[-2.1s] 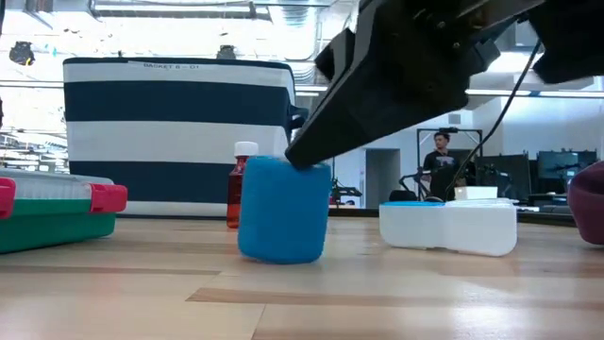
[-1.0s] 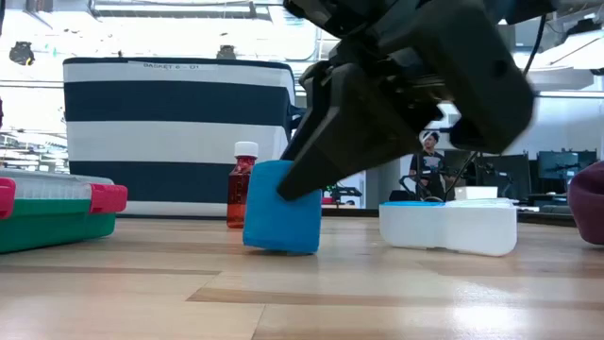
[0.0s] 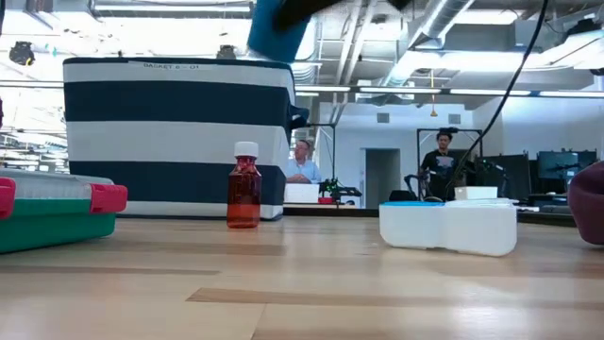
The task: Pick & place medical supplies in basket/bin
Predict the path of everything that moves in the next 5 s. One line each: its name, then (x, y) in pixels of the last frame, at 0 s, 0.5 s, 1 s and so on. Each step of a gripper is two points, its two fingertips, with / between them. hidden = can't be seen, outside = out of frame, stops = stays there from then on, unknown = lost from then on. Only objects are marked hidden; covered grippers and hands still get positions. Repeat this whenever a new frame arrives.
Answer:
blue bandage roll: (279, 25) (288, 0) hidden hidden hidden hidden hidden hidden hidden hidden hidden
robot's left gripper: outside outside outside outside outside outside outside (203, 78)/(219, 54) (226, 108)/(245, 91) (216, 129)/(232, 123) (234, 159)/(251, 159)
robot's right gripper: (280, 26)/(280, 25) outside (249, 84)/(250, 83) (248, 67)/(251, 63) (269, 25)/(274, 15) outside (429, 14)/(422, 20) stops

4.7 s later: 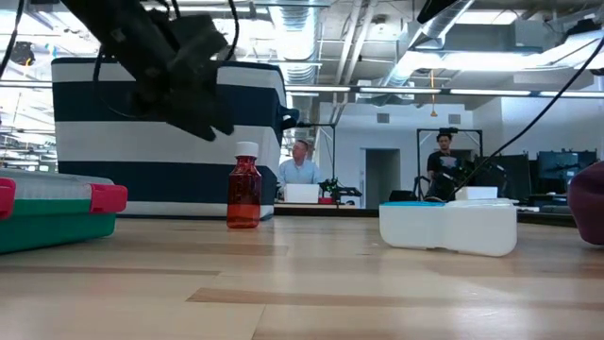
red medicine bottle with white cap: (244, 187) (244, 187) (245, 184) (245, 180) (259, 98) (186, 72) hidden hidden hidden hidden hidden
robot's left gripper: (218, 140)/(234, 135) (235, 155)/(253, 155) (238, 155)/(257, 155) (248, 160)/(258, 161) (282, 21)/(291, 16) (195, 16)/(203, 17) (186, 108)/(198, 111) (215, 53)/(224, 49) outside outside outside
robot's right gripper: (428, 16)/(420, 22) (428, 17)/(421, 23) (428, 17)/(421, 23) (429, 18)/(421, 23) (429, 18)/(421, 23) (428, 17)/(421, 23) (421, 10)/(414, 17) (421, 11)/(415, 17) outside outside/(570, 54) outside

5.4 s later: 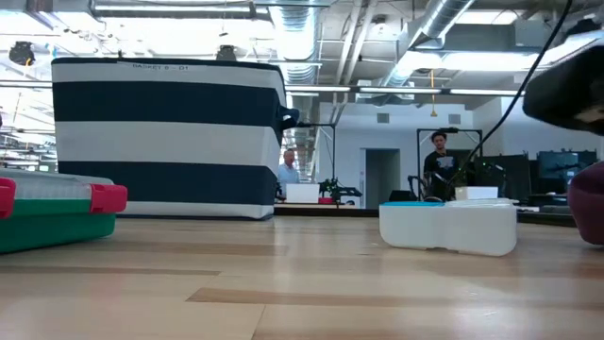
small white roll: hidden hidden hidden (256, 48) (235, 59) hidden hidden hidden hidden hidden hidden
white plastic case with blue lid: (448, 227) (448, 227) (448, 227) (448, 227) (448, 227) (448, 227) (448, 227) (448, 227) (448, 227) (448, 227) (435, 226)
robot's left gripper: outside outside outside outside outside outside outside outside (275, 47)/(280, 45) (258, 48)/(261, 49) (248, 42)/(251, 44)
robot's right gripper: outside outside outside (250, 50)/(252, 52) (223, 62)/(228, 67) (230, 52)/(238, 58) outside outside (454, 52)/(445, 57) (439, 137)/(438, 137) (448, 186)/(448, 186)

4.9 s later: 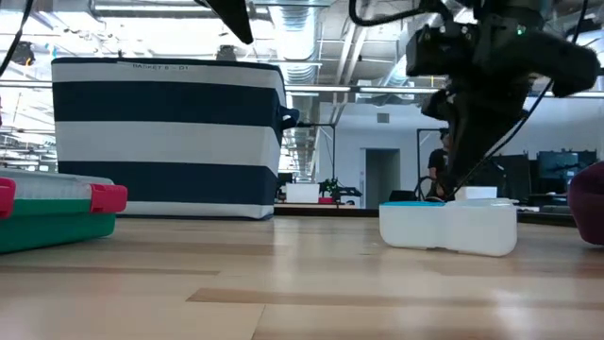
white plastic case with blue lid: (448, 227) (383, 225) (362, 225) (344, 225) (344, 225) (344, 225) (344, 225) (344, 225) (344, 225) (340, 224) (337, 224)
robot's left gripper: (247, 42)/(250, 44) (248, 42)/(251, 44) (247, 43)/(251, 45) (288, 81)/(293, 81) (318, 112)/(318, 111) (334, 173)/(334, 173) (329, 184)/(329, 184) (338, 173)/(338, 173) (334, 180)/(334, 180) (319, 191)/(319, 191) (308, 188)/(308, 188)
robot's right gripper: (451, 174)/(451, 174) (383, 214)/(383, 214) (326, 134)/(326, 134) (459, 52)/(459, 52) (488, 101)/(483, 105) (452, 160)/(452, 170) (451, 145)/(455, 154) (435, 135)/(445, 154) (407, 190)/(418, 207) (410, 206)/(422, 223) (392, 206)/(405, 221)

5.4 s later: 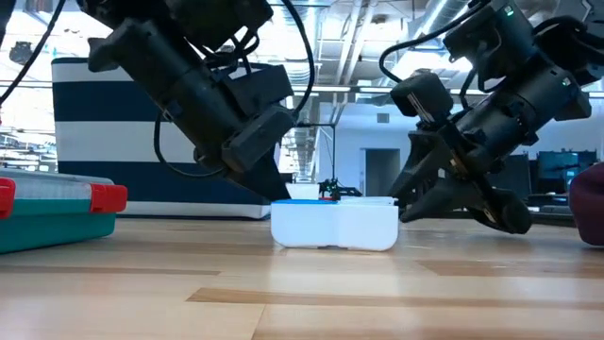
white plastic case with blue lid: (334, 224) (334, 224) (334, 224) (394, 224) (392, 225) (387, 226) (377, 203) (376, 199) (375, 194) (374, 191) hidden
robot's left gripper: (290, 204)/(290, 204) (293, 203)/(293, 203) (304, 193)/(304, 193) (322, 224)/(322, 224) (315, 229)/(315, 229) (308, 234)/(308, 234) (300, 238)/(300, 238) (298, 247)/(298, 247) (323, 233)/(323, 233) (287, 234)/(287, 234) (234, 41)/(234, 41)
robot's right gripper: (388, 200)/(399, 216) (378, 192)/(401, 222) (369, 183)/(392, 215) (382, 202)/(406, 229) (391, 205)/(416, 233) (395, 205)/(421, 235) (380, 185)/(401, 215) (372, 182)/(392, 210) (317, 195)/(338, 226) (320, 172)/(333, 195) (306, 13)/(309, 37)

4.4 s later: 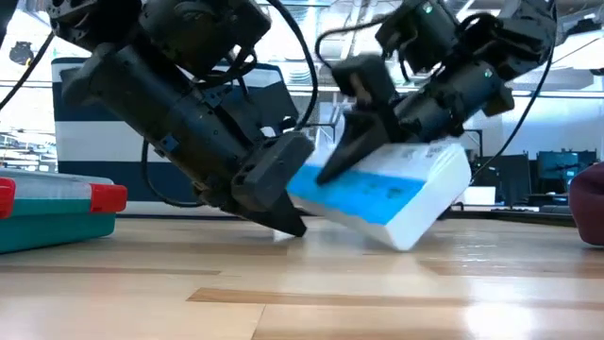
white plastic case with blue lid: (374, 191) hidden hidden (232, 55) hidden hidden hidden hidden hidden hidden hidden
robot's left gripper: (295, 240)/(295, 240) (241, 96)/(241, 96) outside outside outside outside outside outside (192, 2)/(192, 2) (225, 16)/(225, 16) (190, 34)/(194, 27)
robot's right gripper: (321, 183)/(337, 208) (310, 57)/(315, 83) outside (224, 54)/(232, 62) (225, 93)/(235, 99) (218, 89)/(231, 96) (250, 2)/(259, 12) outside outside outside outside

